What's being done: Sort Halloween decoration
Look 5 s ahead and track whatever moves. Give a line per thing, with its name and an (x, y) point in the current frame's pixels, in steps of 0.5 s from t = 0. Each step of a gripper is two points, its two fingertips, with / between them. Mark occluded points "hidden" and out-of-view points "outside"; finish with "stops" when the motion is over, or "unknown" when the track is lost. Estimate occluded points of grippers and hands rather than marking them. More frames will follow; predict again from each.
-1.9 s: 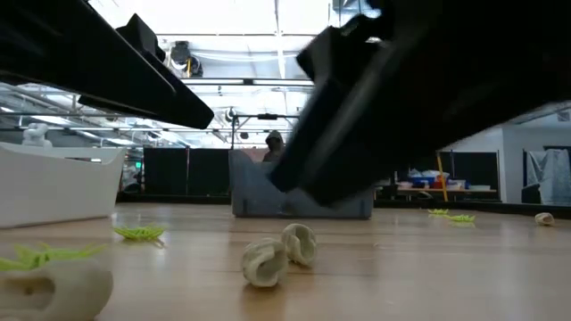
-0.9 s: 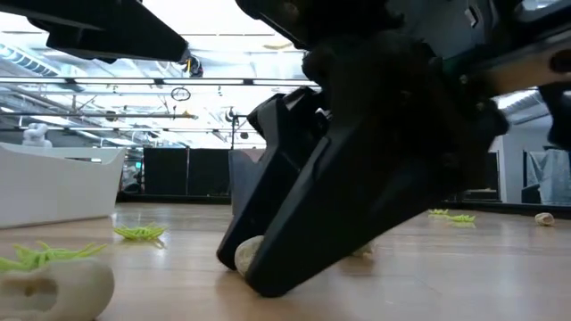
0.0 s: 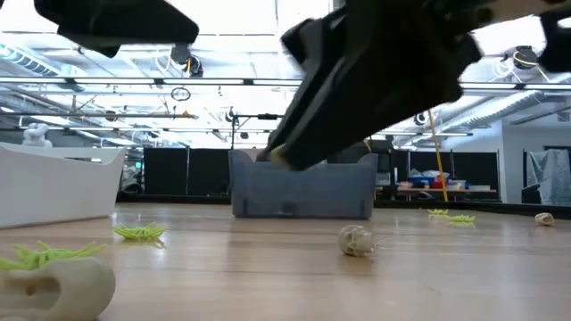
robot's left gripper: (194, 31)/outside outside outside outside outside outside outside outside outside outside outside
robot's right gripper: (295, 160)/(290, 159) outside outside outside outside outside outside outside outside outside (375, 12)/(351, 15)

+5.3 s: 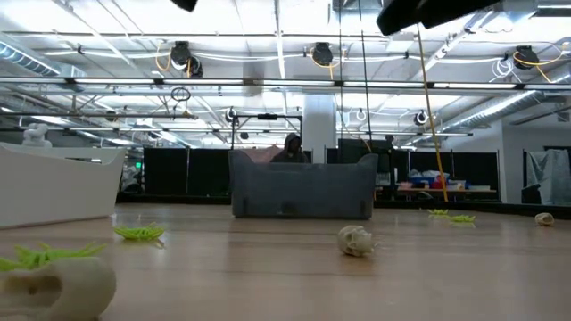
robot's right gripper: (414, 26)/(382, 32) (419, 37)/(387, 41) (393, 31)/(365, 42) (392, 59)/(360, 63) (392, 59)/(358, 61) stops

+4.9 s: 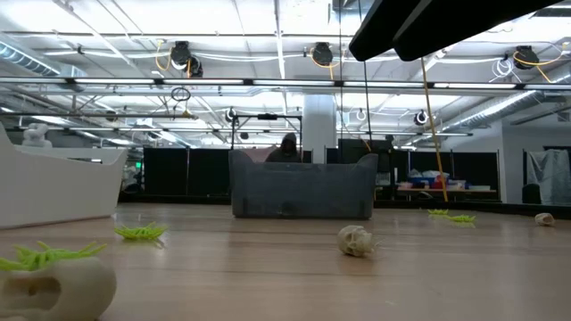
robot's left gripper: outside (67, 36)/(62, 37) (39, 90)/(35, 91) (13, 73)/outside outside outside outside outside outside outside outside
robot's right gripper: (392, 58)/(357, 59) (393, 59)/(358, 60) (351, 40)/(327, 46) (345, 42)/(322, 47) (345, 42)/(322, 47) (345, 42)/(322, 47) (346, 43)/(323, 48) (346, 44)/(323, 48) (334, 24)/(312, 32) outside outside

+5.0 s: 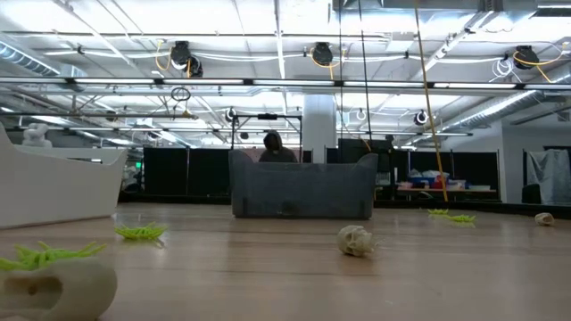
robot's left gripper: outside outside outside outside outside outside (219, 3)/outside (219, 1)/outside (218, 1)/outside (215, 8)/outside (213, 10)/outside

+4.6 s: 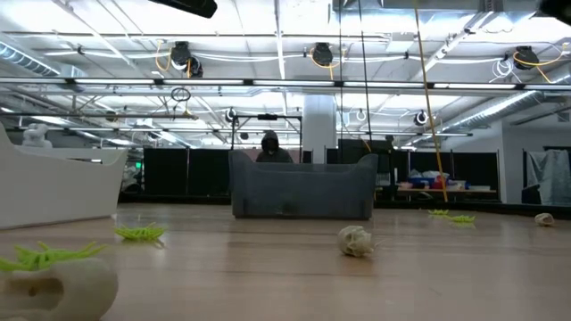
small beige toy skull: (355, 241) (355, 241) (355, 241) (355, 241) (355, 241) (355, 241) (355, 241) (355, 241) (354, 242) (349, 242) (343, 242)
robot's left gripper: (214, 8)/outside (213, 10)/outside (212, 14)/outside (203, 30)/(192, 10) (295, 82)/(295, 66) (346, 178)/(342, 181) (369, 225)/(367, 239) (370, 229)/(365, 243) (355, 252)/(345, 273) (386, 266)/(381, 290) (386, 291)/(385, 306)

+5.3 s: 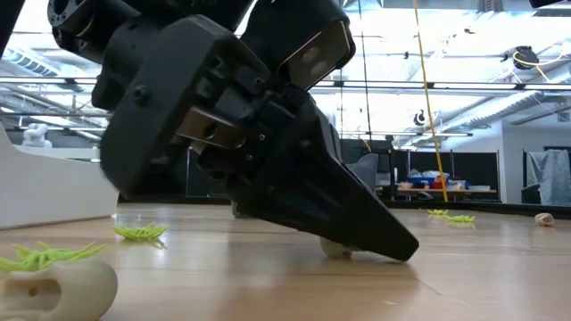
small beige toy skull: (339, 242) (298, 236) (257, 232) (249, 231) (249, 231) (249, 231) (249, 231) hidden hidden hidden (207, 99)
robot's left gripper: (379, 298)/(379, 302) (356, 251)/(356, 252) (338, 206)/(338, 206) (268, 176)/(265, 177) (293, 178)/(286, 194) (310, 164)/(304, 178) (281, 203)/(278, 212) (265, 241)/(262, 252) (253, 258)/(251, 262) (255, 231)/(253, 233) (232, 102)/(227, 98)

